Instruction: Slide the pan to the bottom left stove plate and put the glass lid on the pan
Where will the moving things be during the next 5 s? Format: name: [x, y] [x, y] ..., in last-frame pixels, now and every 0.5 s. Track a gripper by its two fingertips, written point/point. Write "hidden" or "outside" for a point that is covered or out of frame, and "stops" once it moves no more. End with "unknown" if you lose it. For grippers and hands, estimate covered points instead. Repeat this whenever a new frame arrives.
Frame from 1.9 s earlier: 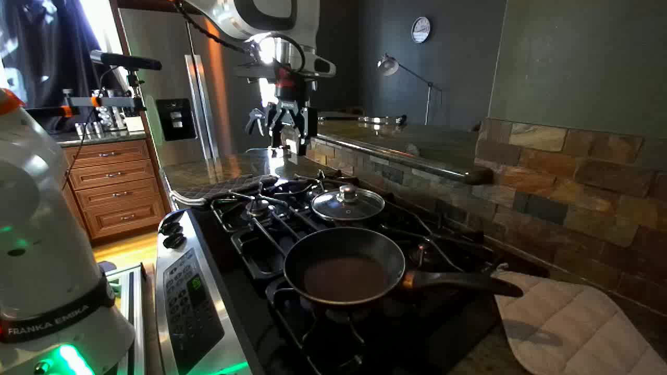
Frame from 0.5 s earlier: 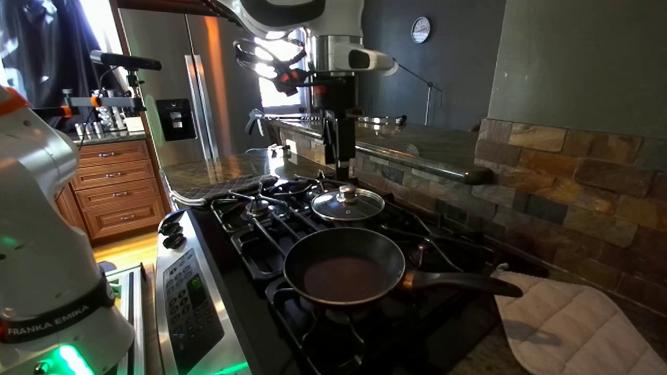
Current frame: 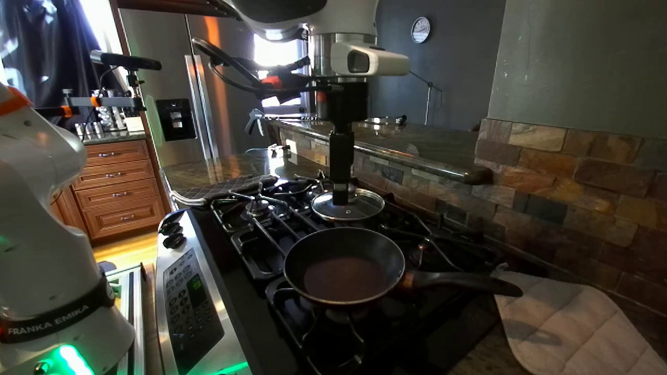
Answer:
gripper: [342, 205]/[343, 184] [352, 217]/[355, 192] [382, 244]/[383, 212] [403, 263]/[400, 229] [413, 282]/[408, 247] [414, 293]/[413, 256] [414, 297]/[414, 262] [411, 301]/[412, 270] [414, 300]/[415, 273] [415, 298]/[415, 278] [411, 292]/[412, 274]

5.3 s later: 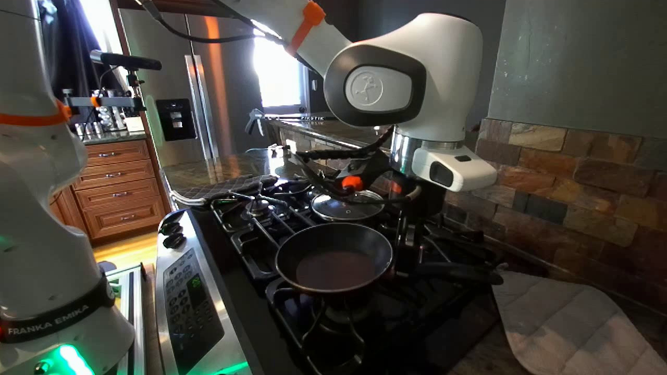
black frying pan: [353, 262] [335, 252] [321, 241] [308, 230] [304, 227] [298, 221] [291, 214] [286, 208] [282, 204] [279, 202] [277, 199]
gripper: [401, 285]/[403, 268] [378, 274]/[382, 258] [354, 266]/[364, 253] [337, 246]/[348, 235] [334, 245]/[345, 234] [327, 241]/[337, 231] [321, 232]/[331, 222] [310, 222]/[319, 214] [304, 217]/[313, 209] [304, 217]/[313, 209] [302, 213]/[310, 205]

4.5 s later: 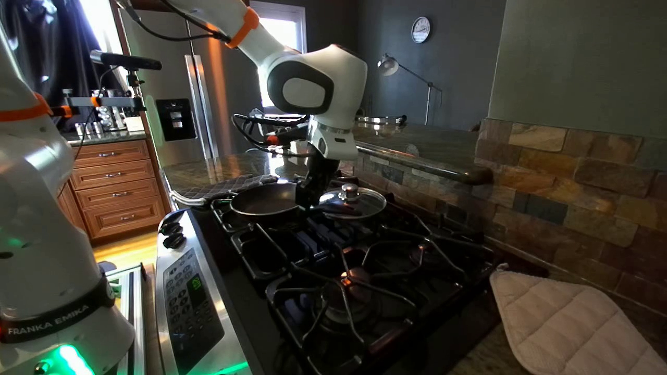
black frying pan: [279, 202] [277, 199] [277, 196] [274, 192] [270, 191] [267, 190] stops
gripper: [304, 217]/[313, 209] [301, 212]/[310, 204] [301, 208]/[308, 201] [299, 202]/[305, 195] [295, 200]/[301, 193] [293, 199]/[298, 192] [296, 196]/[300, 190] [296, 194]/[299, 188] [299, 192]/[301, 187] [300, 189]/[299, 185] [297, 189]/[295, 185]

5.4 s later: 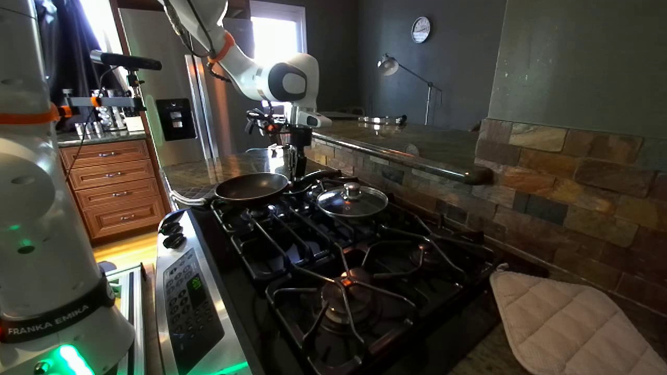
gripper: [297, 188]/[294, 184] [298, 187]/[294, 183] [301, 184]/[292, 178] [313, 176]/[302, 169] [348, 173]/[334, 167] [361, 179]/[345, 172] [361, 186]/[344, 177] [358, 189]/[342, 180] [356, 192]/[345, 185] [357, 193]/[348, 188] [359, 193]/[350, 189]

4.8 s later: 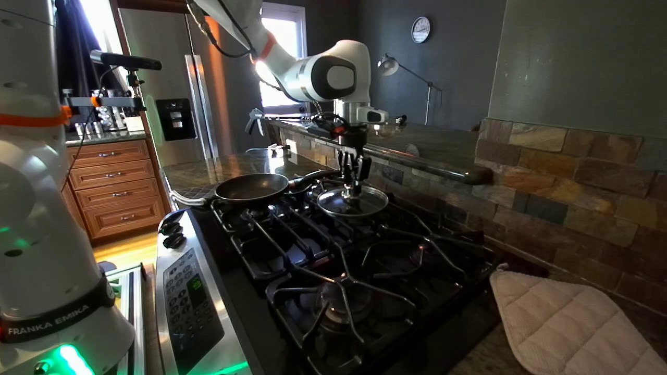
glass lid: [352, 201] [351, 202] [350, 203] [344, 198] [338, 193] [330, 187] [310, 180] [303, 179] [290, 180] [277, 176] [265, 173]
gripper: [358, 193]/[349, 189] [361, 193]/[351, 190] [357, 195]/[347, 191] [355, 194]/[345, 190] [354, 186]/[342, 182] [336, 178]/[325, 173] [315, 171]/[304, 166] [312, 171]/[301, 166] [295, 169]/[284, 165] [278, 160]/[267, 158] [266, 160]/[257, 158]

